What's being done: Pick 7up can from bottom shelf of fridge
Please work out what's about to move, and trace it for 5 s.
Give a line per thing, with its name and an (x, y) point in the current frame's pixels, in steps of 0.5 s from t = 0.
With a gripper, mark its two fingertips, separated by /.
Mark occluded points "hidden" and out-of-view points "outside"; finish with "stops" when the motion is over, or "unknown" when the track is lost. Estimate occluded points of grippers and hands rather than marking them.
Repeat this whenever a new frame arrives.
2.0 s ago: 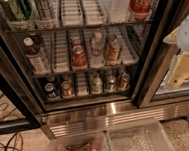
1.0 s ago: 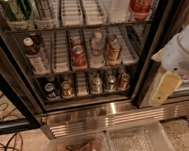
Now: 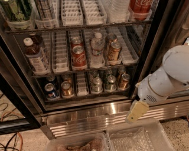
robot gripper: (127, 122)/(136, 86) (127, 122)/(137, 86) (121, 123)/(132, 91) (113, 124)/(126, 96) (105, 123)/(122, 97) (100, 122)/(120, 98) (99, 121)/(119, 98) (93, 117)/(115, 97) (87, 114)/(111, 95) (85, 112)/(110, 94) (82, 110)/(108, 92)

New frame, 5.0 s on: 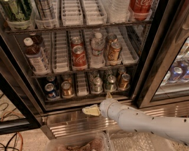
robot gripper: (82, 110)/(108, 92) (77, 112)/(104, 98) (72, 112)/(100, 101) (71, 110)/(100, 98) (73, 106)/(102, 96) (74, 103)/(104, 95) (75, 100)/(105, 94) (77, 97)/(102, 92) (77, 94)/(103, 91) (79, 91)/(103, 88) (82, 88)/(104, 86)

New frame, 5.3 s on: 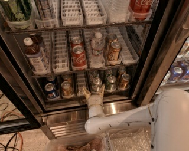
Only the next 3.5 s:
7up can: (96, 85) (96, 84) (95, 84) (95, 84) (95, 84) (96, 81) (96, 84) (96, 90)
robot gripper: (83, 86)/(104, 84) (86, 84)/(103, 83) (89, 83)/(102, 83) (89, 83)/(102, 83) (88, 82)/(102, 82) (89, 80)/(103, 79) (88, 82)/(103, 81) (88, 88)/(103, 86)

